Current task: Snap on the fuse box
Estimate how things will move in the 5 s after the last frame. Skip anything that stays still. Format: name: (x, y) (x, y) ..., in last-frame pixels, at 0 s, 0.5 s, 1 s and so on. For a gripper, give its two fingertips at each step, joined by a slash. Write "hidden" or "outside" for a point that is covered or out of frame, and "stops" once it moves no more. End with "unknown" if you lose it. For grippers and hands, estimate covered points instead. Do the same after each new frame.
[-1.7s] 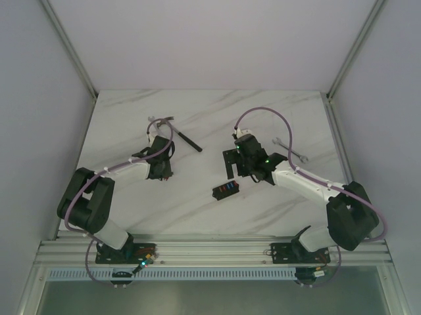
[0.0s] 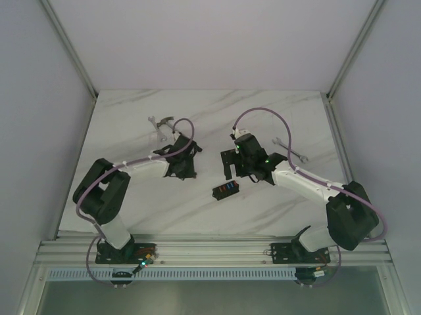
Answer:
left gripper: (196, 174)/(192, 177) (183, 161)/(188, 174) (170, 148)/(184, 170) (166, 147)/(184, 169) (166, 147)/(184, 169) (178, 155)/(184, 170) (190, 163)/(184, 171) (197, 165)/(192, 170) (199, 165)/(196, 169) stops
right gripper: (228, 179)/(241, 177) (217, 170)/(229, 179) (205, 161)/(217, 181) (202, 161)/(215, 181) (204, 165)/(214, 180) (204, 168)/(213, 179) (205, 171)/(212, 179) (201, 171)/(209, 178) stops

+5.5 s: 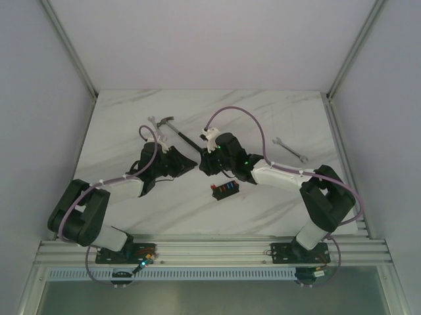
left gripper: (197, 163)/(195, 167) (167, 150)/(189, 168) (161, 152)/(184, 169) (160, 152)/(183, 169) (158, 152)/(182, 169) (158, 152)/(182, 169) (158, 152)/(182, 169) (158, 152)/(182, 169) (159, 152)/(182, 169) (164, 151)/(188, 168) (177, 155)/(192, 168)
right gripper: (200, 168)/(209, 175) (193, 163)/(205, 185) (206, 189)/(219, 184) (209, 186)/(218, 183) (205, 176)/(218, 171) (206, 179)/(216, 175) (206, 178)/(214, 176) (206, 177)/(213, 176) (207, 177)/(212, 176) (206, 177)/(211, 177) (201, 175)/(206, 177)

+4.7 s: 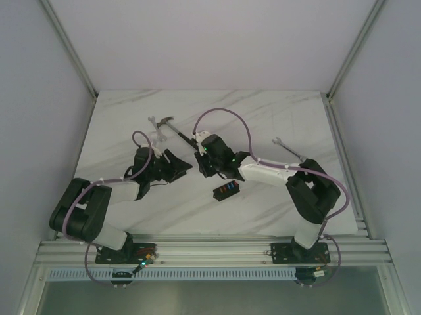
small red fuse: hidden hidden hidden hidden hidden hidden (190, 157) (194, 154) (196, 151) stops
left gripper: (168, 150)/(192, 167) (184, 159)/(192, 169) (195, 165)/(193, 170) (195, 165)/(193, 169) (196, 165)/(194, 169) (196, 165)/(194, 168) (192, 155)/(190, 159) (194, 149)/(192, 154) (196, 146)/(194, 151) (198, 145)/(195, 151) (199, 146)/(197, 151)
right gripper: (203, 176)/(208, 177) (199, 174)/(204, 178) (195, 172)/(202, 178) (194, 171)/(201, 178) (194, 170)/(201, 177) (194, 169)/(200, 176) (195, 164)/(206, 175) (196, 152)/(201, 159) (198, 149)/(200, 153) stops

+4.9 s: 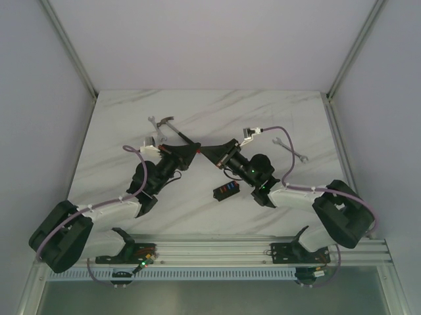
small red fuse: (198, 151) (198, 154) (210, 166) (215, 179) (219, 189) (219, 190) stops
left gripper: (199, 145)/(197, 151) (199, 148)/(197, 154) (167, 155)/(195, 166) (163, 156)/(189, 169) (160, 157)/(182, 172) (159, 158)/(180, 174) (159, 158)/(180, 175) (159, 158)/(180, 175) (158, 158)/(180, 175) stops
right gripper: (200, 148)/(201, 152) (199, 152)/(200, 155) (209, 163)/(210, 167) (214, 177)/(216, 178) (217, 188)/(221, 188) (217, 189)/(221, 189) stops

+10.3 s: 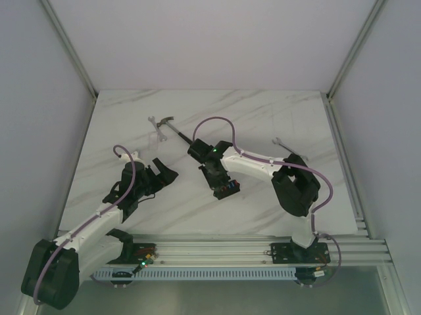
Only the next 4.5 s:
black fuse box: (227, 190) (226, 189) (225, 189) (224, 188) (216, 184) (207, 179) stops
small red fuse: (222, 191) (220, 191) (218, 190) (217, 190) (213, 187) (208, 184) stops
clear plastic cover: (153, 140) (153, 140) (153, 140) (153, 140) (153, 140) (153, 140) (153, 142) hidden hidden (198, 172)
left gripper: (155, 158)/(178, 174) (155, 158)/(178, 174) (156, 158)/(180, 175) (157, 157)/(180, 174) (153, 148)/(173, 167) (151, 129)/(164, 150) (160, 130)/(155, 143) (163, 140)/(148, 146) (163, 145)/(150, 150) (196, 165)/(187, 170)
right gripper: (213, 190)/(224, 185) (212, 189)/(224, 185) (222, 189)/(235, 186) (233, 190)/(247, 187) (225, 184)/(238, 181) (222, 169)/(234, 167) (238, 165)/(250, 164) (242, 164)/(255, 164) (242, 164)/(255, 164) (243, 167)/(256, 167)

